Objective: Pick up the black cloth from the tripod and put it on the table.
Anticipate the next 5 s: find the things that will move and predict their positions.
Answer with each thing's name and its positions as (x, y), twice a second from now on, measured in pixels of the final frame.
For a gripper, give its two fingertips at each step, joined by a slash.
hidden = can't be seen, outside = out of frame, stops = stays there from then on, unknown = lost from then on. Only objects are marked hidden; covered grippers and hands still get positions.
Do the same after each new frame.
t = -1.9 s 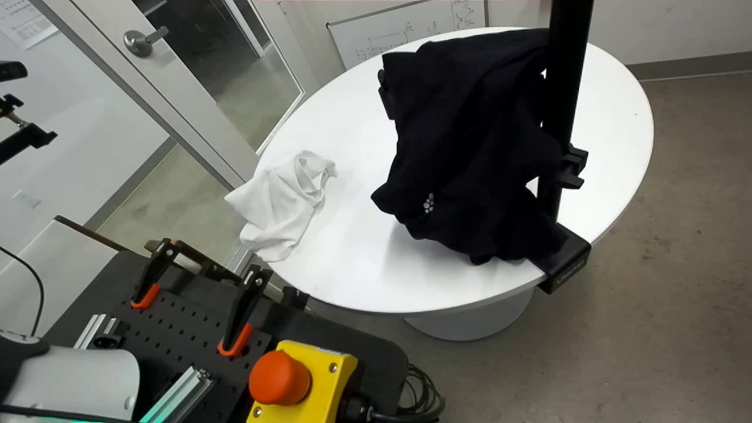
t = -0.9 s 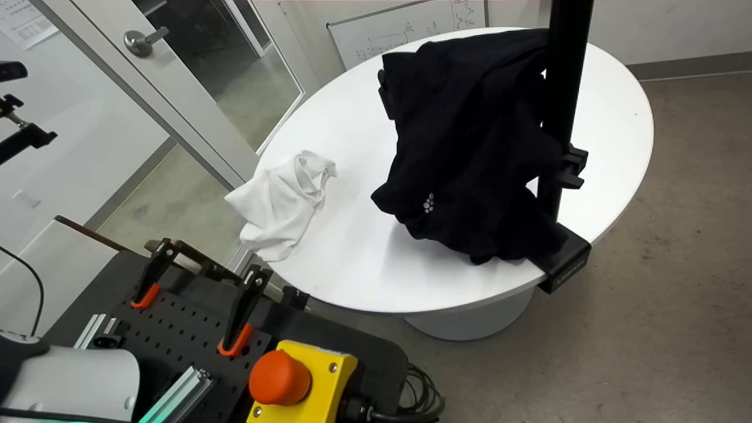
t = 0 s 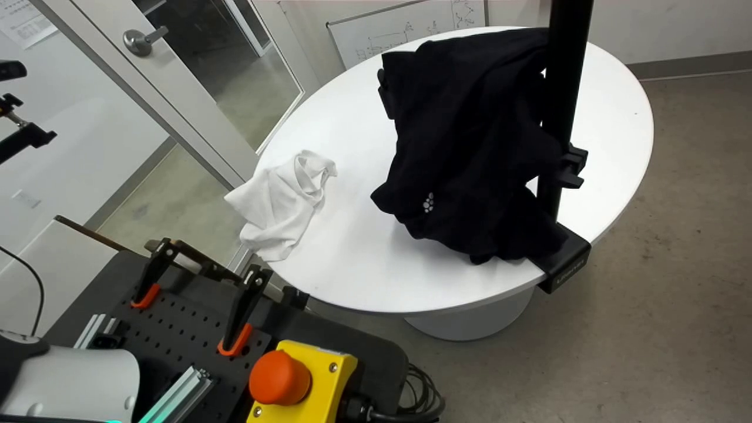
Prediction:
black cloth: (468, 143) (468, 143) (468, 143) (468, 143) (468, 143) (468, 143) (468, 143) (468, 143) (470, 141) (467, 137) (441, 118)
black two-finger gripper: outside (350, 22)/(416, 0) (348, 44)/(415, 15) (345, 67)/(414, 30) (342, 90)/(412, 46) (351, 95)/(412, 49) (364, 94)/(419, 46) (380, 89)/(428, 47) (398, 77)/(419, 61) (399, 68)/(408, 62) outside

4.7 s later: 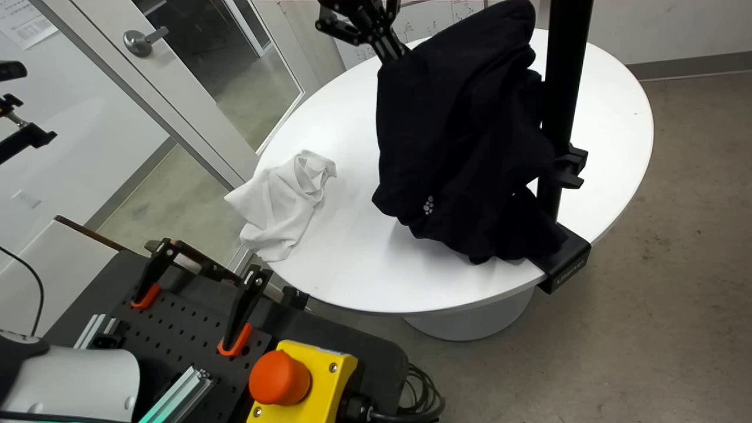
black cloth: (465, 135) (429, 110) (378, 81) (349, 57) (342, 35) (331, 19) (315, 10) (246, 8) (209, 15) (267, 19) (311, 29)

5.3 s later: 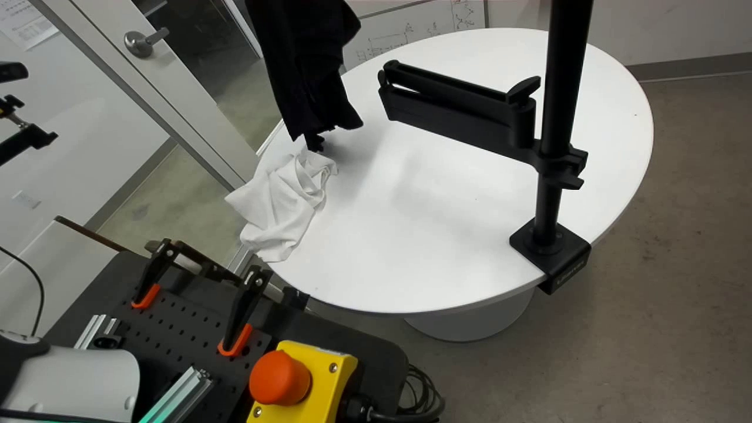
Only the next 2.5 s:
black cloth: (301, 38) (335, 68) (334, 94) (325, 121) (324, 129) (339, 154)

